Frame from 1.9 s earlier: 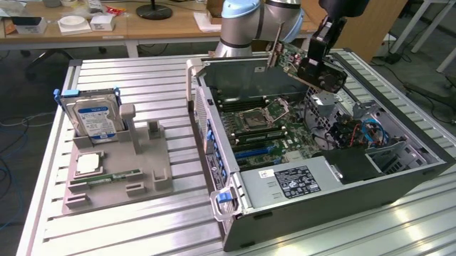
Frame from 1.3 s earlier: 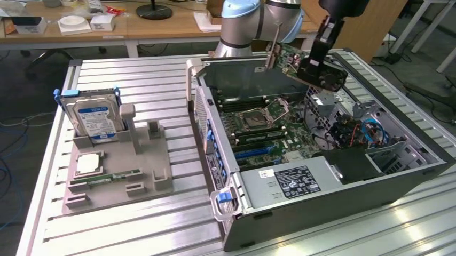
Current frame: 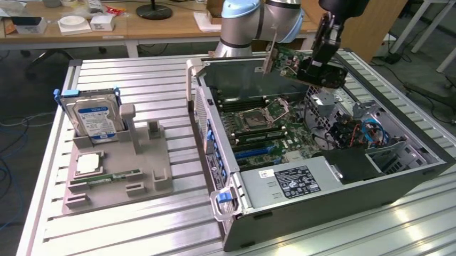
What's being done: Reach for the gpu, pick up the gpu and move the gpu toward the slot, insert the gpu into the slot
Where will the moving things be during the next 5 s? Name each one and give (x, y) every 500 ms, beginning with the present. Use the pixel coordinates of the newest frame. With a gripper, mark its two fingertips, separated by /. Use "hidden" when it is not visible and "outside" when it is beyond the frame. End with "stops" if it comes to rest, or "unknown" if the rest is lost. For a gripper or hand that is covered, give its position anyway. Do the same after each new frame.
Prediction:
graphics card: (306, 68) (306, 68) (305, 68) (304, 68) (304, 69) (304, 69) (303, 70) (300, 72) (297, 75) (294, 79) (291, 82)
gripper: (311, 69)/(311, 74) (311, 69)/(311, 74) (310, 69)/(311, 74) (310, 69)/(312, 74) (310, 69)/(312, 74) (309, 70)/(312, 74) (308, 71)/(312, 76) (303, 74)/(307, 79) (301, 77)/(304, 82) (299, 80)/(303, 85) (294, 83)/(298, 88)

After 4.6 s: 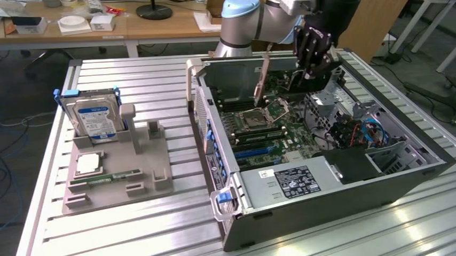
graphics card: (294, 80) (291, 83) (288, 86) (285, 90) (282, 93) (280, 97) (278, 102) (275, 105) (272, 108) (270, 111) (269, 114)
gripper: (298, 81)/(302, 86) (294, 84)/(298, 89) (293, 87)/(296, 92) (288, 89)/(292, 95) (287, 92)/(290, 97) (286, 96)/(290, 101) (283, 100)/(287, 105) (280, 103)/(283, 109) (277, 105)/(280, 110) (275, 109)/(278, 114) (274, 113)/(277, 118)

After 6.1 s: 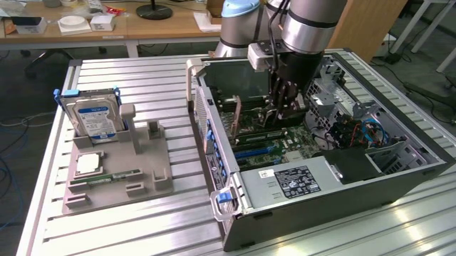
graphics card: (267, 119) (266, 123) (264, 126) (261, 129) (260, 132) (258, 135) (256, 137) (255, 138) (254, 139) stops
gripper: (274, 118)/(277, 124) (272, 121)/(275, 127) (270, 124)/(273, 130) (267, 127)/(270, 133) (266, 130)/(268, 136) (263, 133)/(265, 139) (261, 136)/(263, 141) (259, 137)/(262, 142) stops

